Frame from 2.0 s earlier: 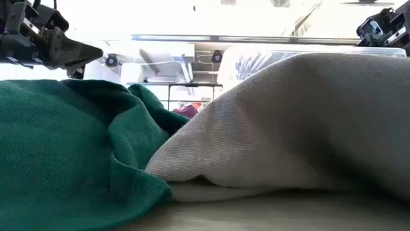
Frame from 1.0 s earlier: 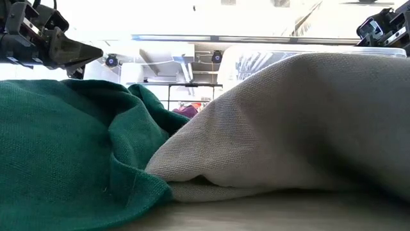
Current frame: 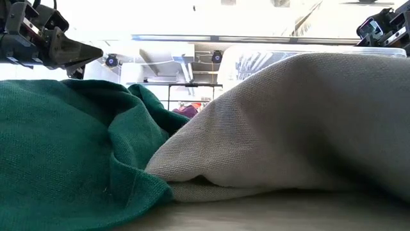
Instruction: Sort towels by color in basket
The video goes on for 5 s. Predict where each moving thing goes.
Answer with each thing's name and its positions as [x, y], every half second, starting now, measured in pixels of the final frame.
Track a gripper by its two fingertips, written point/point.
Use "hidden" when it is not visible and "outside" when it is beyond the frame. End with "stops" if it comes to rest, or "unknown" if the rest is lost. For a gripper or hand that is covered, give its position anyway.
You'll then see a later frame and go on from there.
robot's left gripper: [102, 54]/[102, 54] [102, 54]/[102, 54] [102, 54]/[102, 54] [105, 43]/[105, 43] [115, 23]/[115, 23] [123, 36]/[123, 36] [125, 39]/[125, 39] [123, 38]/[123, 38] [116, 19]/[116, 19] [112, 21]/[112, 21] [110, 21]/[110, 21]
robot's right gripper: [319, 63]/[319, 63] [319, 63]/[319, 63] [319, 63]/[319, 63] [319, 63]/[319, 63] [319, 63]/[319, 63] [319, 47]/[319, 47] outside outside outside outside outside

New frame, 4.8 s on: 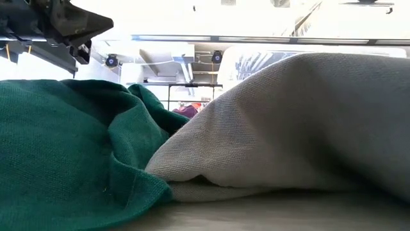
gray towel: [301, 128] [301, 128] [301, 128] [301, 128] [301, 128] [301, 128] [302, 129] [302, 130] [293, 121] [270, 98] [247, 76]
light blue towel: hidden hidden [295, 35] hidden hidden hidden hidden hidden hidden hidden [320, 135]
robot's left gripper: [113, 22]/[113, 22] [109, 28]/[109, 28] [111, 29]/[111, 29] [112, 32]/[112, 32] [112, 32]/[112, 32] [121, 7]/[121, 7] outside outside outside outside outside
robot's right gripper: outside outside outside [304, 55]/[304, 56] [303, 58]/[303, 59] outside outside outside outside outside outside

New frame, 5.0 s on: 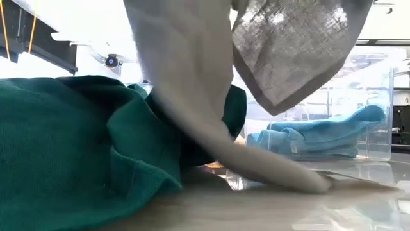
gray towel: [247, 76] [261, 75] [276, 74] [250, 64] [163, 39] [112, 33] [115, 56] [119, 78] hidden hidden hidden
robot's left gripper: outside outside outside outside outside outside [123, 45]/[123, 45] [118, 66]/[123, 67] [115, 72]/[122, 71] [126, 76]/[130, 75] [128, 113]/[129, 113]

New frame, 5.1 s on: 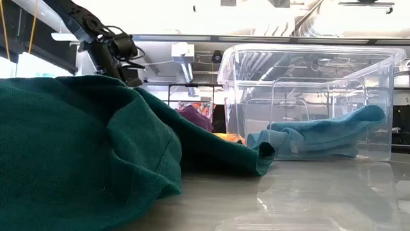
robot's left gripper: [128, 112]/[128, 112] [128, 74]/[129, 74] [120, 80]/[124, 78] [132, 76]/[133, 74] [130, 85]/[131, 84] [149, 43]/[150, 42] [152, 74]/[152, 74] [128, 40]/[126, 39] [81, 45]/[78, 41] [58, 24]/[55, 19] [56, 25]/[53, 21]
robot's right gripper: outside outside outside outside outside outside outside outside outside/[102, 6] [62, 126]/[84, 124] [88, 150]/[89, 149]

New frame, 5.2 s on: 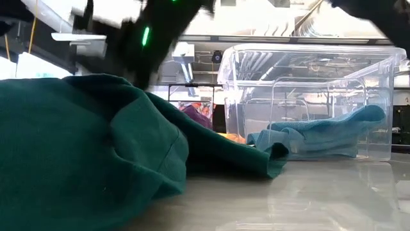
yellow towel: hidden [178, 8] [215, 40] [252, 73] [288, 106] [284, 117] stops
purple towel: [191, 121] [191, 121] [191, 121] [191, 121] [191, 121] [191, 121] [191, 121] [191, 121] [191, 121] [191, 127] [185, 113]
orange towel: [224, 141] [224, 141] [224, 141] [224, 141] [224, 141] [224, 141] [224, 141] [224, 141] [224, 141] [224, 141] [210, 128]
robot's left gripper: [27, 12]/[20, 5] outside [19, 3]/outside outside [46, 9]/[42, 4] [77, 24]/[76, 20] [131, 60]/[133, 59] [167, 84]/[173, 83] [175, 114]/[185, 114] [176, 146]/[185, 148] [176, 135]/[177, 135]
robot's right gripper: [102, 105]/[103, 104] outside outside [288, 50]/[288, 51] [280, 64]/[282, 70] outside outside outside outside outside outside

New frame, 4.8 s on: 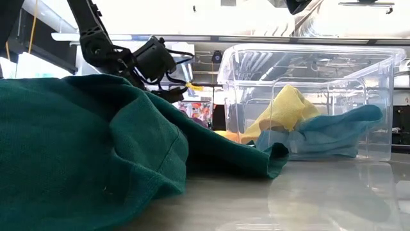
purple towel: [190, 128] [178, 92] [168, 88] [168, 111] [167, 89] [167, 67] [139, 65] [112, 72] hidden hidden hidden
orange towel: [223, 140] [190, 109] [170, 102] hidden hidden [210, 133] stops
robot's left gripper: [178, 148]/[179, 148] [176, 81]/[176, 81] [159, 94]/[159, 94] [145, 127]/[150, 126] [168, 119]/[173, 117] [178, 72]/[178, 72] [125, 29]/[125, 29] [109, 74]/[109, 74] [106, 78]/[112, 80] [113, 77]/[116, 76] [108, 102]/[108, 103]
robot's right gripper: outside outside outside outside outside outside outside outside outside/[228, 3] stops

